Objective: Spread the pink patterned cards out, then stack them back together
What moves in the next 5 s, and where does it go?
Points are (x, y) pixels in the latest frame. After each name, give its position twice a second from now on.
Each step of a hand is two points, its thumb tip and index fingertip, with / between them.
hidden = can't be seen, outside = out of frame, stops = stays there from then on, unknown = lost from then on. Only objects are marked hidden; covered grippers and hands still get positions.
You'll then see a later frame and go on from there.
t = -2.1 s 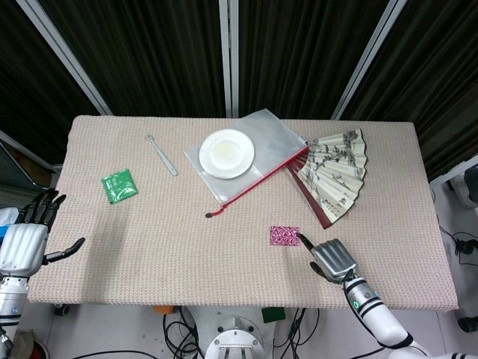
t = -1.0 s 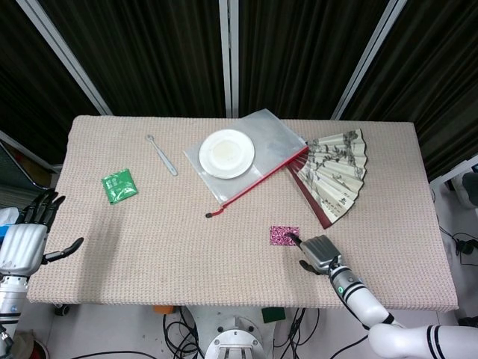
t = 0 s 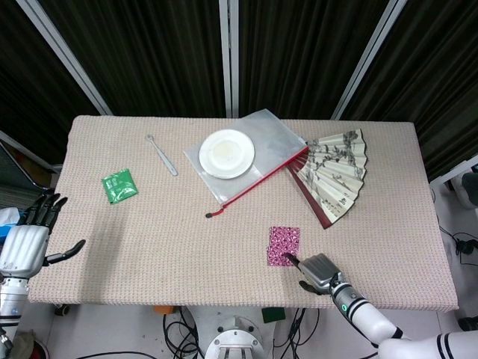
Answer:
pink patterned card: (282, 256) (283, 263) stops
pink patterned card: (284, 241) (284, 241) (284, 241) (283, 240) (270, 238) (256, 235) (248, 229) stops
left robot hand: (84, 241)/(67, 198) (87, 242)/(69, 199) (87, 242)/(69, 200) (84, 241)/(67, 199) (81, 240)/(63, 199) (75, 238)/(56, 199) (73, 237)/(55, 198) (75, 239)/(58, 198) (80, 239)/(63, 200) (77, 240)/(60, 200) (75, 240)/(58, 200)
right robot hand: (300, 282)/(284, 254) (301, 288)/(285, 259) (300, 278)/(285, 251) (300, 271)/(288, 242) (289, 268)/(276, 240) (274, 263)/(261, 236) (268, 253)/(256, 226) (277, 239)/(267, 212) (294, 245)/(285, 212) (288, 246)/(281, 218) (285, 245)/(281, 222)

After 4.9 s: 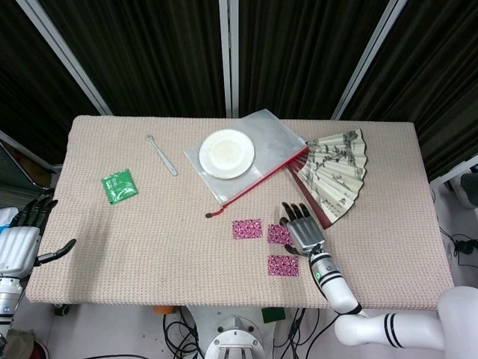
pink patterned card: (282, 234) (282, 234) (278, 243) (284, 264) stops
right robot hand: (285, 245)/(281, 222) (285, 244)/(282, 224) (282, 253)/(279, 233) (289, 272)/(284, 253) (290, 273)/(285, 254) (287, 274)/(283, 255) (286, 276)/(281, 252) (287, 277)/(280, 251) (278, 255)/(272, 228) (261, 244)/(256, 217) (253, 241)/(249, 216)

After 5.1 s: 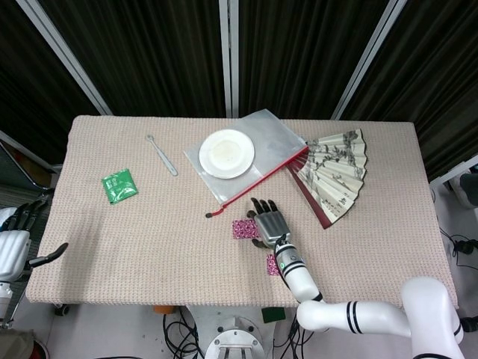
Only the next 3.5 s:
pink patterned card: (247, 229) (248, 230) (260, 238) (282, 253) (287, 264) stops
right robot hand: (252, 240)/(249, 216) (252, 241)/(249, 219) (265, 248)/(262, 228) (286, 264)/(283, 242) (292, 275)/(288, 254) stops

